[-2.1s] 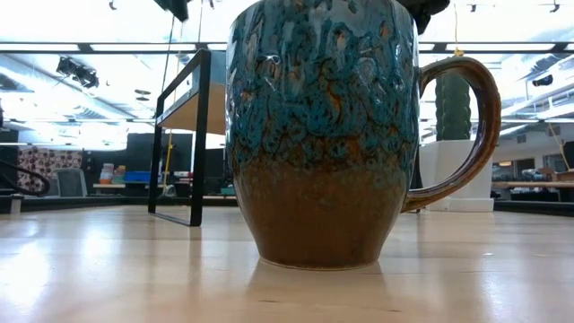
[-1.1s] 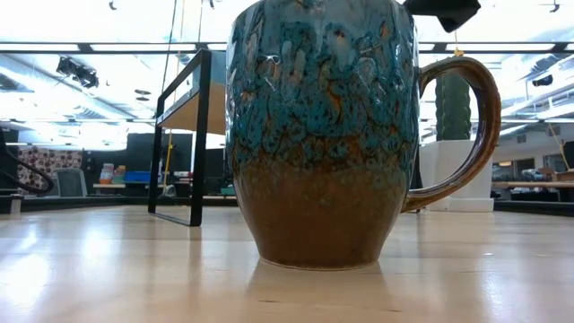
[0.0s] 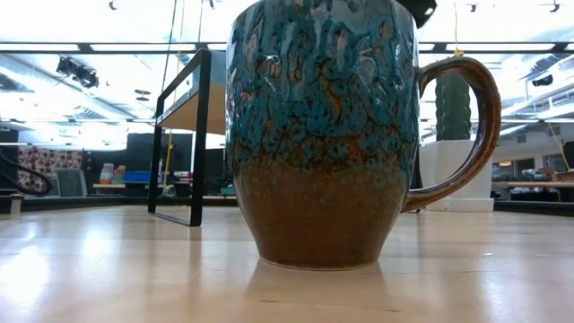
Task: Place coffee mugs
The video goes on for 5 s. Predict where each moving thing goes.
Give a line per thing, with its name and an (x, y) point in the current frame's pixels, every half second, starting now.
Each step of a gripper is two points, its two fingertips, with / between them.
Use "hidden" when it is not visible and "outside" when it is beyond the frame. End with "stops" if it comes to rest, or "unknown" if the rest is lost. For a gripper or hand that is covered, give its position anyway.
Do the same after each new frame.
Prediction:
teal and brown glazed mug: (339, 127) (339, 127) (339, 127) (339, 127) (339, 127) (339, 127) (342, 131) (348, 118) (352, 70) (336, 37) (306, 16)
robot's left gripper: outside outside outside (144, 7)/outside (139, 23)/(127, 15) (138, 35)/(127, 25) (137, 36)/(126, 26) (137, 36)/(127, 26) (139, 53)/(129, 43) (140, 52)/(130, 41) (140, 43)/(129, 32)
robot's right gripper: outside outside outside outside/(408, 21) (441, 36)/(422, 64) (434, 82)/(419, 100) (444, 96)/(437, 103) (422, 67)/(421, 73) (405, 10)/(406, 15) outside outside

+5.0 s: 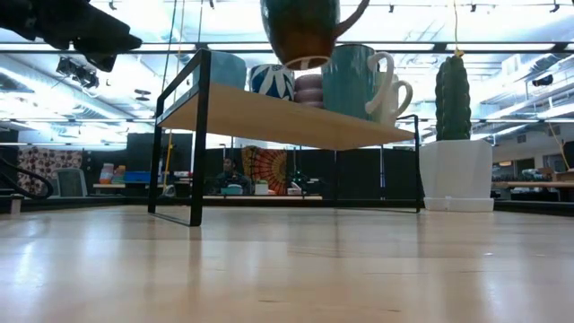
teal and brown glazed mug: (306, 16) (299, 38) (303, 59) (302, 69) stops
robot's left gripper: (140, 43)/(129, 32) (141, 41)/(129, 30) (143, 43)/(131, 31) (142, 43)/(131, 32) (143, 40)/(131, 30) (145, 32)/(133, 22) (144, 30)/(131, 20) (142, 32)/(129, 20) (142, 33)/(128, 21) stops
robot's right gripper: outside outside/(331, 4) (325, 32)/(332, 34) (318, 45)/(329, 48) (318, 49)/(337, 54) (331, 57)/(348, 59) (320, 19)/(338, 26) outside outside (279, 20)/(282, 10) (282, 27)/(284, 16)

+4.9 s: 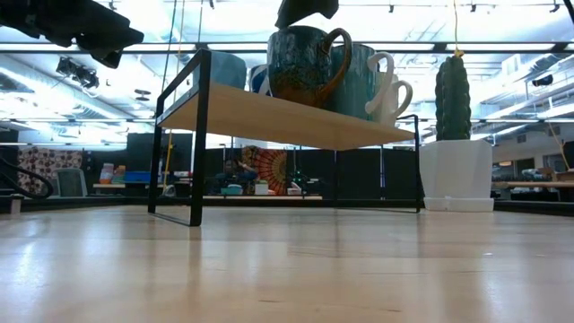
robot's left gripper: (141, 36)/(128, 25) (141, 36)/(128, 25) (100, 9)/outside outside outside outside outside outside (118, 122)/(115, 121) (140, 131)/(135, 130) (135, 109)/(109, 102)
robot's right gripper: (281, 24)/(284, 14) (272, 14)/(276, 4) outside outside outside outside outside outside outside outside outside

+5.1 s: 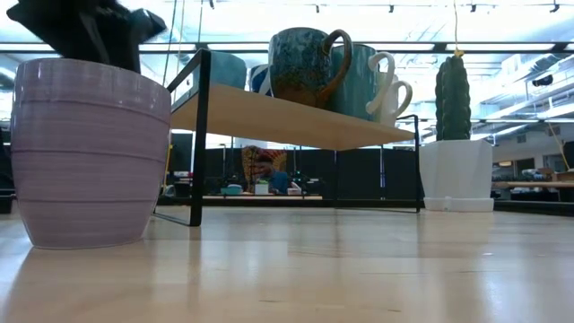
purple and white mug: (90, 152) (90, 152) (77, 149) (63, 149) (107, 153) (141, 155) (141, 155) (142, 154) (146, 152) stops
robot's left gripper: (136, 96)/(112, 92) (102, 130)/(81, 132) (25, 138)/outside outside (22, 94)/outside (3, 35)/outside (73, 53)/(2, 49) (115, 106)/(79, 108) (108, 86)/(103, 85) (107, 90)/(100, 88) (99, 96)/(93, 95)
robot's right gripper: outside outside outside/(253, 4) outside/(252, 19) outside/(249, 28) outside/(253, 23) outside outside outside/(262, 14) outside/(195, 21) (174, 65)/(217, 77)

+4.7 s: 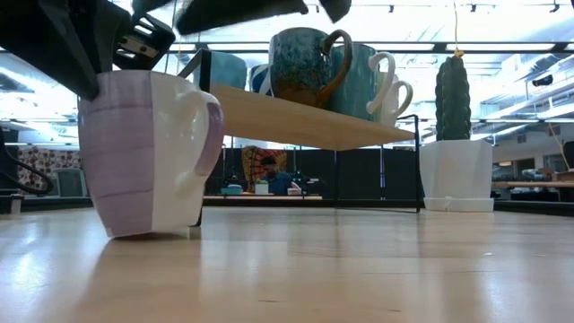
purple and white mug: (149, 152) (147, 151) (137, 153) (151, 85) (165, 18) (179, 0) (217, 19) (238, 38) (241, 50) (238, 52) (235, 52)
robot's left gripper: (102, 96)/(95, 94) (100, 94)/(94, 93) (97, 94)/(91, 93) (114, 20)/outside outside outside outside outside outside outside (153, 19)/(142, 14)
robot's right gripper: (154, 6)/(192, 26) (174, 83)/(221, 93) (169, 105)/(197, 111) (186, 110)/(200, 112) outside outside outside (262, 9)/(272, 14) (264, 29)/(274, 33) (255, 26)/(275, 35) (243, 15)/(266, 25)

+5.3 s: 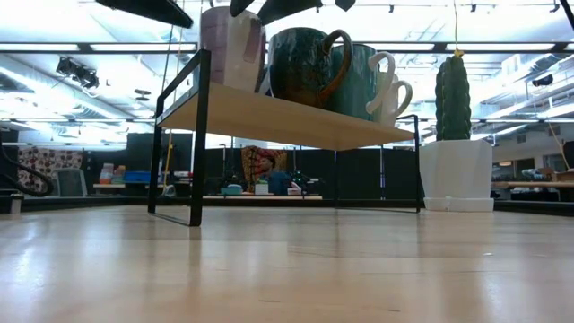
robot's left gripper: (189, 22)/(182, 20) (202, 34)/(196, 30) (189, 18)/(179, 11) outside (135, 1)/outside outside outside outside outside (136, 22)/(125, 10) (133, 61)/(120, 47)
robot's right gripper: (238, 9)/(260, 20) (243, 18)/(264, 26) (256, 21)/(274, 22) outside outside/(344, 5) outside/(378, 18) (409, 39)/(408, 58) (435, 48)/(433, 66) (442, 55)/(442, 65) (434, 75)/(434, 81) (434, 82)/(435, 88)

